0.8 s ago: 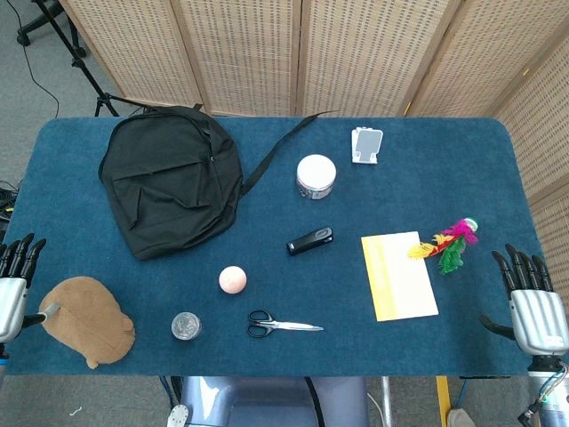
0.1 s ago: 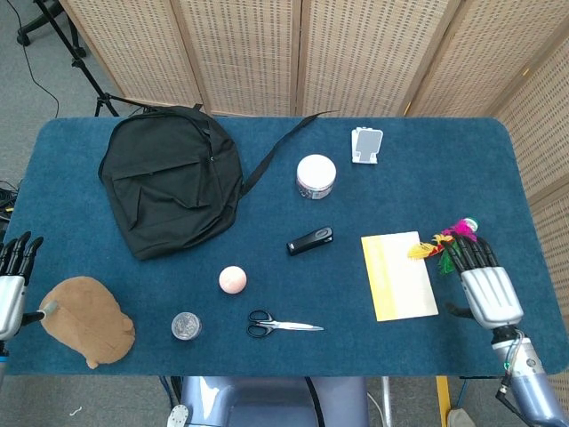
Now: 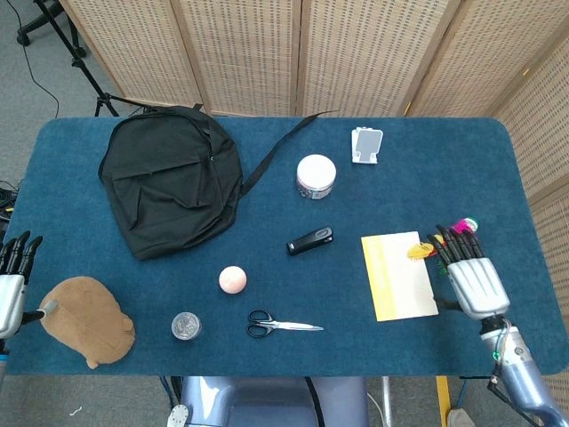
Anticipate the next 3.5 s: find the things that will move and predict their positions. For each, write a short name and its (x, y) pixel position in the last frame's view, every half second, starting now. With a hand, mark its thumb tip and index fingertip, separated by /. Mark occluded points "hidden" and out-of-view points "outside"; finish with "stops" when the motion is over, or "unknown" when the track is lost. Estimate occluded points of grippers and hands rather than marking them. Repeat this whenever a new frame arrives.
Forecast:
black stapler: (310, 241) (310, 241) (310, 241) (328, 241) (372, 254) (402, 270) stops
left robot hand: (44, 313)/(41, 237) (41, 304)/(35, 229) (39, 299)/(32, 225) (42, 300)/(37, 227) (46, 303)/(43, 230) stops
right robot hand: (434, 299)/(429, 236) (348, 259)/(339, 221) (301, 243)/(296, 222) (318, 245)/(315, 226) (365, 259)/(361, 240) (395, 275)/(392, 256) (406, 284)/(397, 252) (423, 295)/(405, 242)

